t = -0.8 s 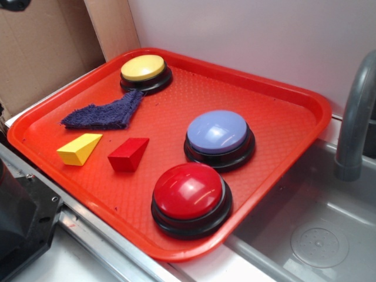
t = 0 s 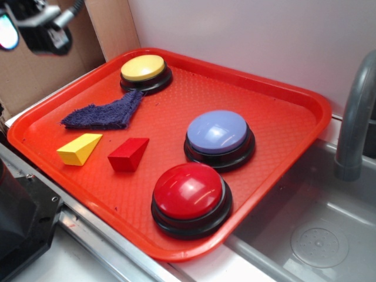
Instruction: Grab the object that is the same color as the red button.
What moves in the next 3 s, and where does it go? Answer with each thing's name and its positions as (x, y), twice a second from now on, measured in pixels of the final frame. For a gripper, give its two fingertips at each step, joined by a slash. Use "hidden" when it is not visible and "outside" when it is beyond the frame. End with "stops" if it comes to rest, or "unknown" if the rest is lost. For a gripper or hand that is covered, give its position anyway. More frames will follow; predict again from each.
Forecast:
red wedge block: (128, 155) (128, 155) (128, 155) (127, 155) (127, 155) (118, 109) (111, 56)
robot's right gripper: (15, 47)/(56, 50) (62, 107)/(109, 106) (93, 148)/(138, 146) (106, 167)/(150, 167) (112, 167)/(146, 167) (110, 123)/(141, 130) (99, 61)/(126, 71)

